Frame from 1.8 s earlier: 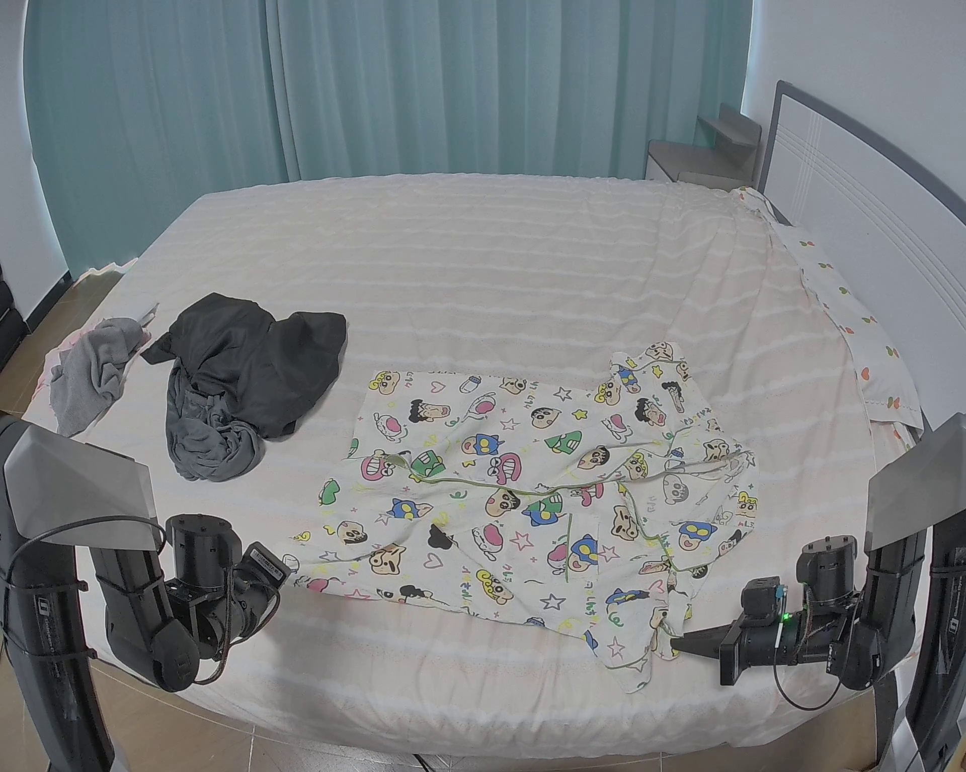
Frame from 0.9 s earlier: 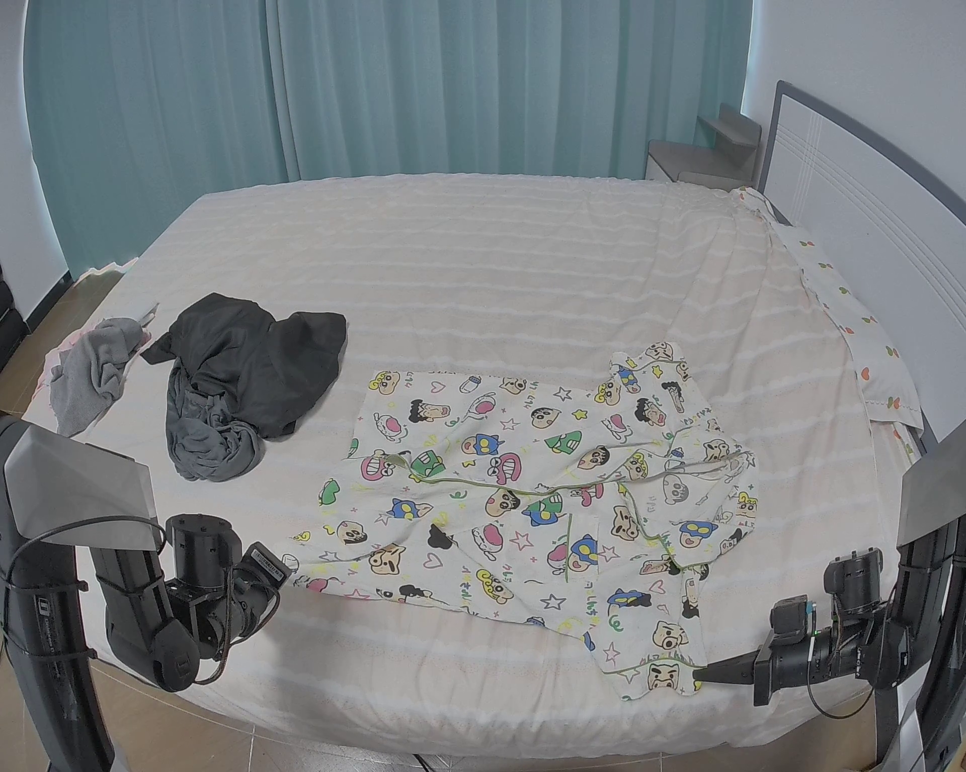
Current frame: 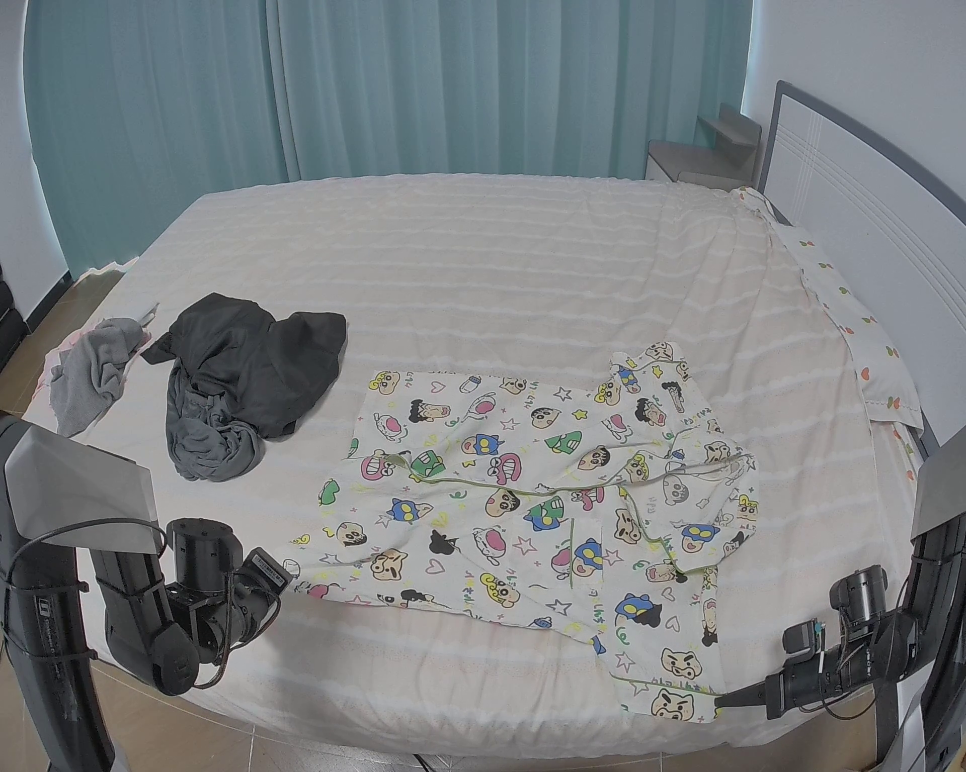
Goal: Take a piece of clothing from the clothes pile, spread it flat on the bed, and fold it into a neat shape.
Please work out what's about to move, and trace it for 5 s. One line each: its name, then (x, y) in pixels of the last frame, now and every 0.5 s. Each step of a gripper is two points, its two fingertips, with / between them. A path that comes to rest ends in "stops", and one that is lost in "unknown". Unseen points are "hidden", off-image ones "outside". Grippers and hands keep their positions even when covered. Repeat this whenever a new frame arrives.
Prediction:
robot's left gripper: (275, 572)/(277, 569) (272, 589)/(274, 586) (277, 597)/(279, 594) (278, 602)/(281, 600) (279, 603)/(281, 601) (278, 603)/(281, 601) (278, 604)/(280, 602) (278, 601)/(280, 599) (266, 623)/(308, 587) (240, 603)/(292, 570) (223, 534)/(282, 505)
robot's right gripper: (716, 698)/(718, 697) (720, 700)/(722, 699) (723, 675)/(761, 658) (700, 591)/(755, 581) (689, 577)/(753, 563) (725, 569)/(787, 560) (753, 586)/(813, 576) (761, 557)/(820, 557) (765, 561)/(823, 564) (765, 537)/(817, 550) (773, 514)/(822, 531)

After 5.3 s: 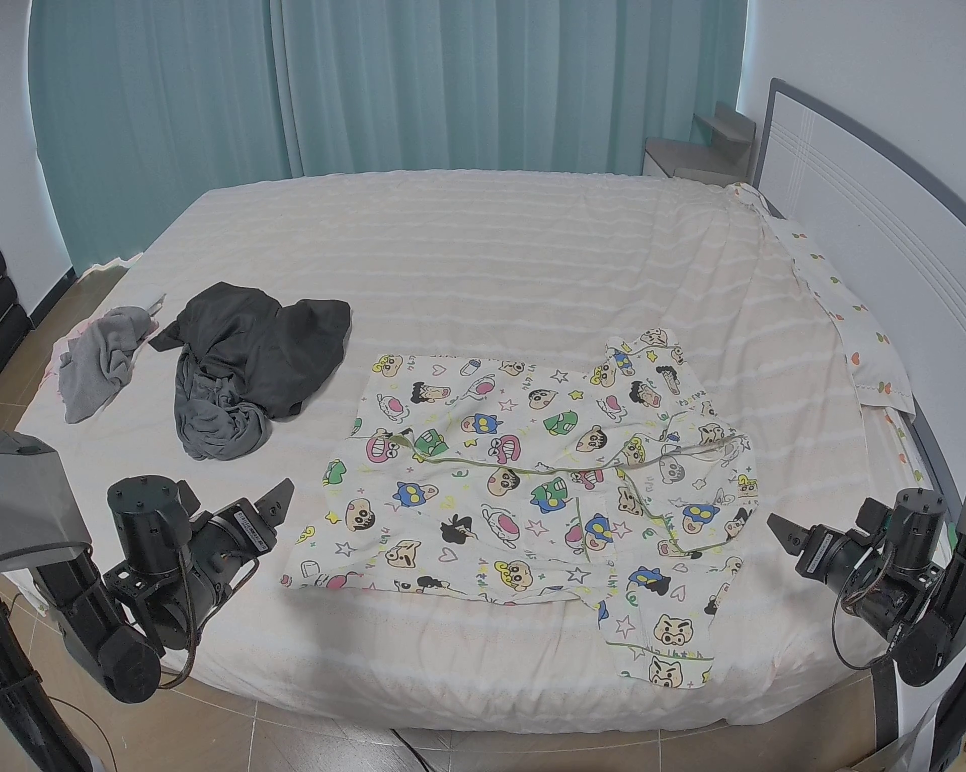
cartoon print pajama shirt: (537, 487) (541, 520) (543, 545) (543, 568) (543, 573) (543, 579) (543, 584) stops
robot's left gripper: (224, 514)/(282, 482) (237, 505)/(297, 473) (262, 496)/(327, 464) (318, 485)/(379, 445) (324, 481)/(380, 441) (302, 451)/(356, 407) (320, 449)/(376, 411) (337, 451)/(391, 417) (349, 446)/(402, 415) (378, 436)/(385, 432) (362, 406)/(364, 405)
robot's right gripper: (774, 511)/(822, 528) (773, 507)/(821, 525) (759, 513)/(806, 533) (732, 530)/(782, 551) (726, 547)/(773, 566) (736, 551)/(779, 574) (733, 560)/(777, 582) (726, 567)/(770, 586) (723, 568)/(768, 586) (727, 568)/(772, 586) (731, 566)/(774, 583)

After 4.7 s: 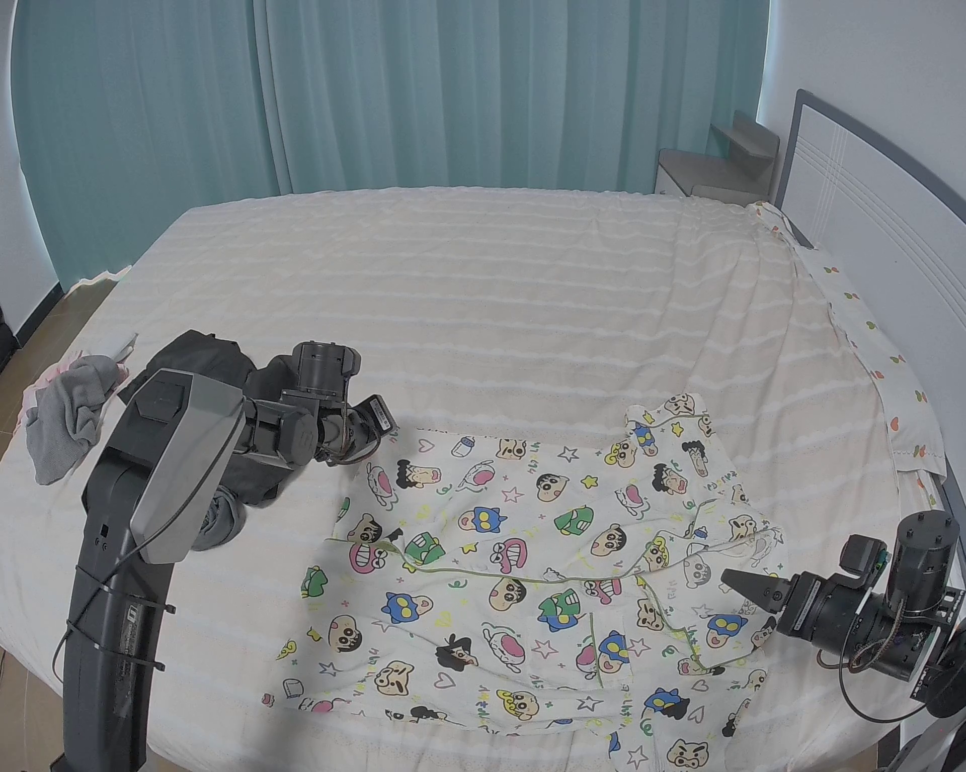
robot's left gripper: (374, 427)/(376, 425) (357, 391)/(359, 390) (346, 395)/(348, 393) (316, 422)/(361, 383) (282, 382)/(325, 327) (243, 446)/(284, 383) (216, 559)/(242, 496) (215, 570)/(239, 511) (222, 574)/(246, 520) stops
robot's right gripper: (728, 567)/(773, 584) (732, 565)/(776, 582) (734, 562)/(777, 580) (739, 559)/(781, 577) (743, 494)/(787, 523) (725, 447)/(772, 478) (716, 418)/(761, 447) (694, 415)/(738, 442) (667, 424)/(712, 448) (693, 431)/(696, 433) (702, 401)/(705, 403)

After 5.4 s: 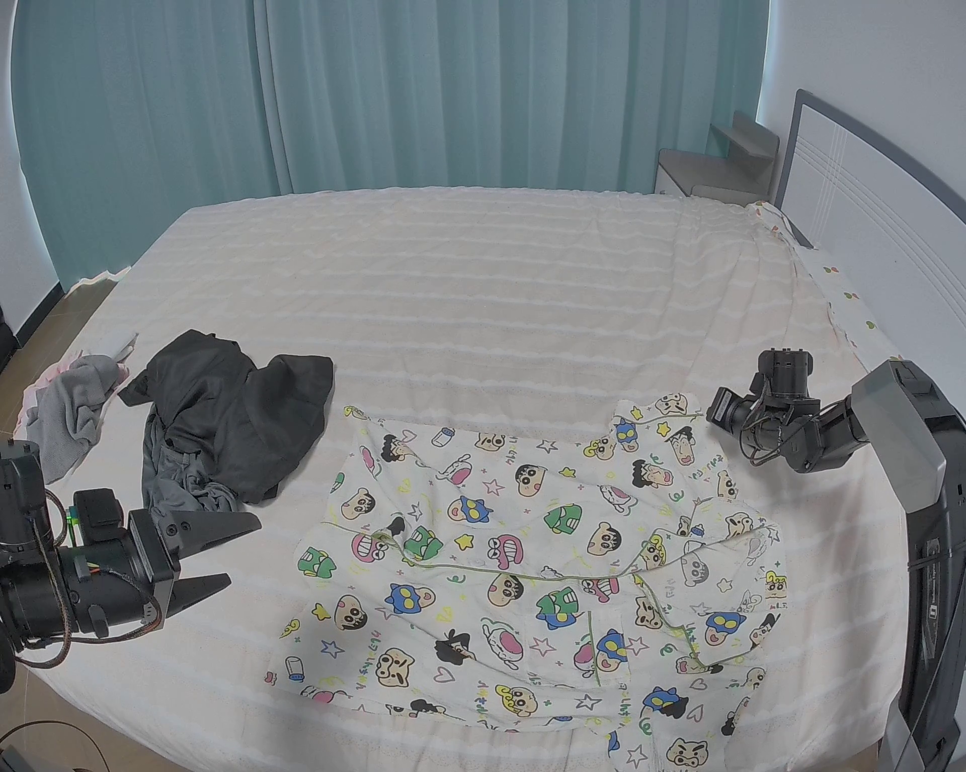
cartoon print pajama shirt: (539, 588) (539, 588) (539, 588) (539, 586) (539, 584) (539, 584) (539, 564) (537, 514) (534, 479) stops
robot's left gripper: (224, 577)/(249, 523) (224, 578)/(249, 524) (226, 583)/(251, 529) (228, 585)/(254, 532) (227, 584)/(253, 532) (228, 585)/(254, 532) (234, 591)/(262, 540) (238, 600)/(274, 551) (256, 625)/(301, 573) (284, 595)/(328, 545) (289, 568)/(325, 515)
robot's right gripper: (709, 405)/(711, 407) (691, 402)/(732, 429) (657, 429)/(697, 447) (678, 424)/(680, 425) (683, 405)/(685, 406) (678, 397)/(708, 414) (716, 413)/(756, 441) (780, 476)/(815, 516) (785, 541)/(817, 574) (773, 563)/(805, 591) (755, 589)/(789, 611)

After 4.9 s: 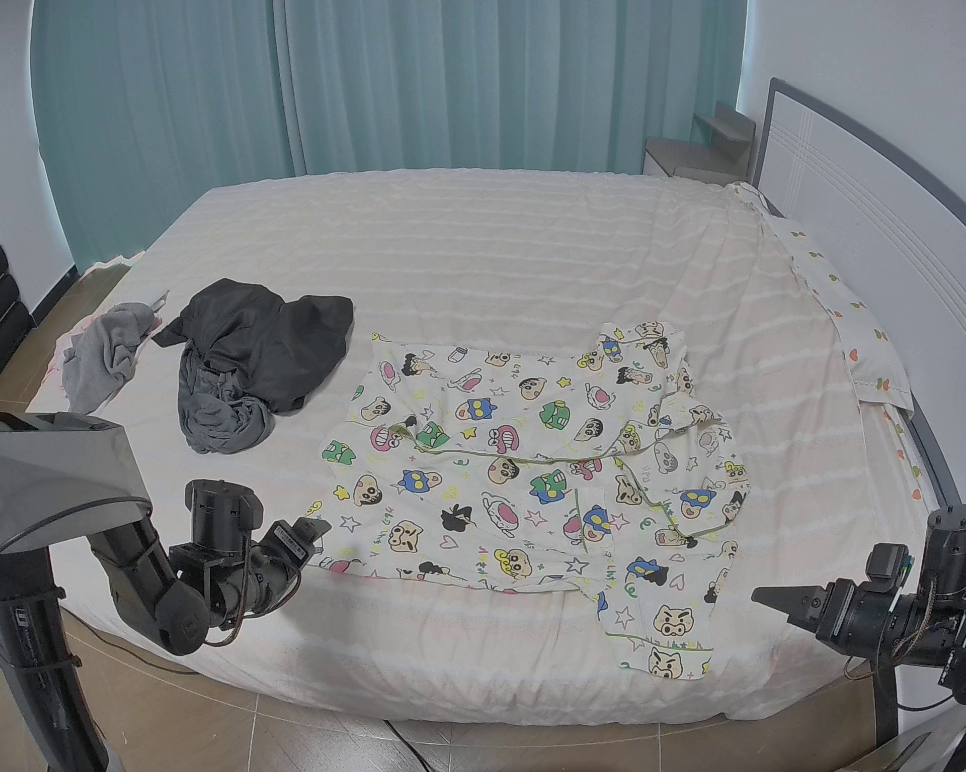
robot's left gripper: (286, 577)/(324, 525) (303, 559)/(338, 507) (297, 571)/(333, 519) (305, 554)/(340, 503) (326, 528)/(328, 526) (312, 524)/(314, 522) (294, 518)/(296, 516) (294, 521)/(295, 518) (294, 521)/(295, 518) (307, 541)/(309, 538) (301, 571)/(303, 569)
robot's right gripper: (757, 586)/(791, 608) (755, 591)/(789, 612) (755, 591)/(789, 612) (754, 592)/(788, 613) (749, 598)/(785, 620) (742, 592)/(779, 617) (705, 577)/(744, 601) (665, 609)/(709, 627) (662, 622)/(675, 627) (678, 627)/(680, 628) (688, 637)/(690, 637)

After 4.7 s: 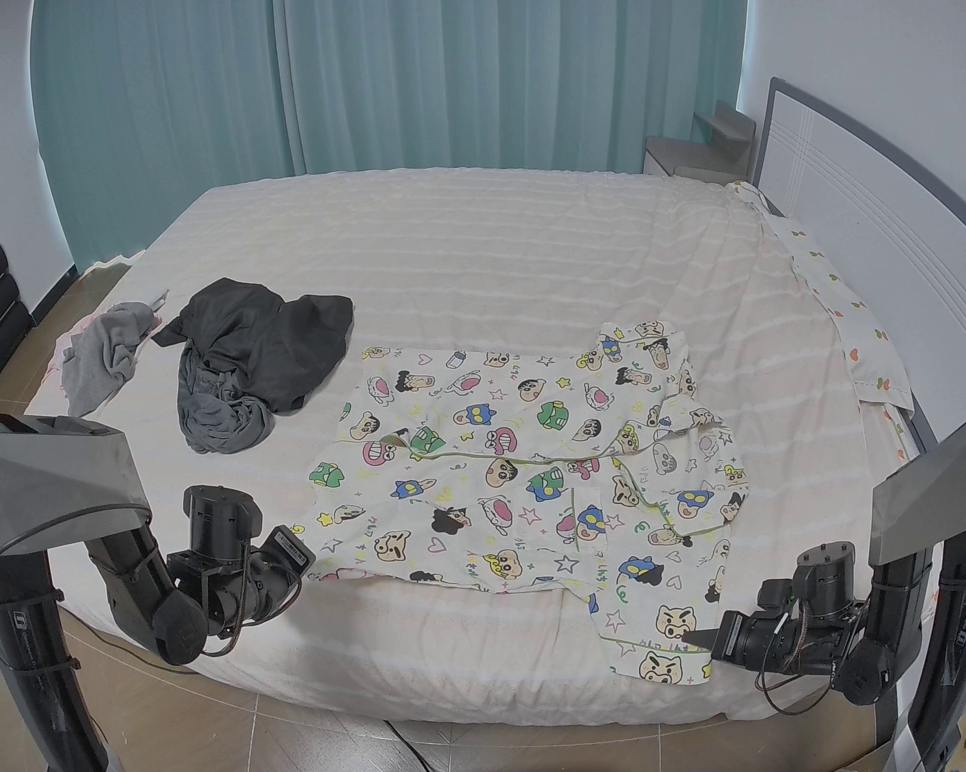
cartoon print pajama shirt: (531, 479) (531, 489) (528, 507) (527, 519) (531, 504) (533, 481) (533, 466) stops
robot's left gripper: (305, 557)/(306, 555) (299, 579)/(301, 577) (292, 606)/(294, 604) (288, 618)/(290, 616) (299, 551)/(301, 548) (314, 477)/(316, 475) (331, 460)/(333, 458) (336, 451)/(338, 449) (334, 456)/(347, 441) (307, 464)/(347, 413) (280, 451)/(319, 387)
robot's right gripper: (684, 631)/(686, 632) (687, 644)/(690, 645) (695, 675)/(697, 675) (703, 688)/(705, 688) (713, 608)/(714, 609) (715, 504)/(716, 506) (706, 458)/(708, 459) (721, 453)/(722, 454) (718, 455)/(720, 456) (732, 436)/(761, 472) (764, 441)/(779, 498)

